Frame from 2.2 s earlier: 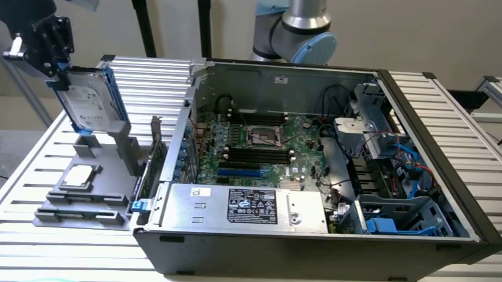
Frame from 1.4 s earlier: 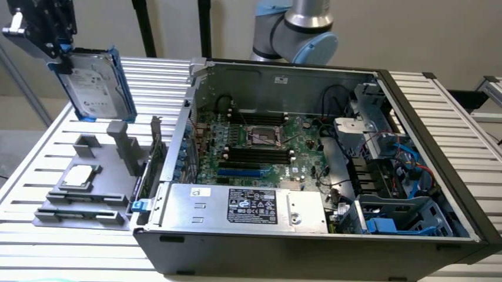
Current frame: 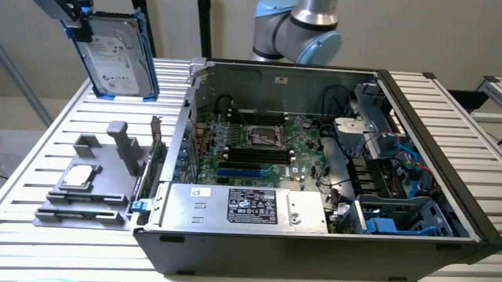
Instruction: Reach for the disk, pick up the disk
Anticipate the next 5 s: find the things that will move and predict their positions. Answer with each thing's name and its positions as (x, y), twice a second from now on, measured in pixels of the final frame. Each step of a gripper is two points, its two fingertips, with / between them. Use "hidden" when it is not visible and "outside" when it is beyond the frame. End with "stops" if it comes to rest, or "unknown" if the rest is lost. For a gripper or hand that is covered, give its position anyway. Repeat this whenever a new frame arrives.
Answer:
hard drive in blue caddy: (115, 56) (123, 45) (134, 39) (146, 37) (161, 39) (176, 41) (192, 44) (208, 48) (226, 52) (243, 57) (261, 61)
robot gripper: (84, 39)/(87, 32) (92, 26)/(95, 20) (104, 20)/(107, 14) (117, 16)/(120, 10) (133, 19)/(135, 13) (149, 21)/(151, 15) (165, 25)/(167, 19) (182, 29)/(183, 22) (199, 33)/(200, 26) (217, 37)/(218, 30) (236, 42)/(237, 35)

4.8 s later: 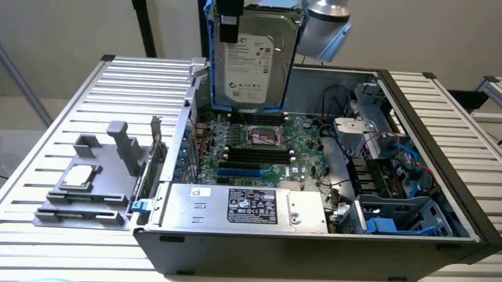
hard drive in blue caddy: (253, 60) (273, 64) (293, 69) (312, 73) (331, 78) (350, 82) (371, 87) (391, 92) (411, 97) (430, 103) (444, 110)
robot gripper: (228, 40)/(229, 33) (248, 45)/(248, 37) (268, 50)/(268, 42) (289, 55)/(288, 47) (310, 60)/(309, 52) (331, 65)/(329, 56) (353, 70)/(351, 62) (375, 75)/(372, 66) (397, 79)/(393, 71) (418, 85)/(414, 76) (435, 94)/(430, 84)

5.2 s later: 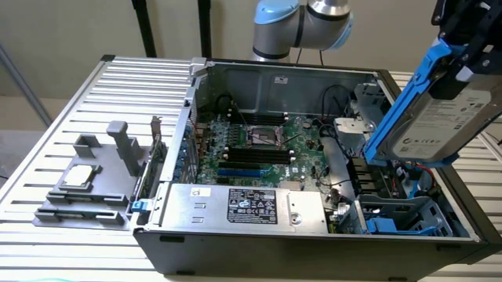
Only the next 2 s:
hard drive in blue caddy: (450, 113) (466, 124) (479, 133) stops
robot gripper: (442, 97)/(437, 88) (459, 107)/(454, 98) (475, 118)/(471, 108) stops

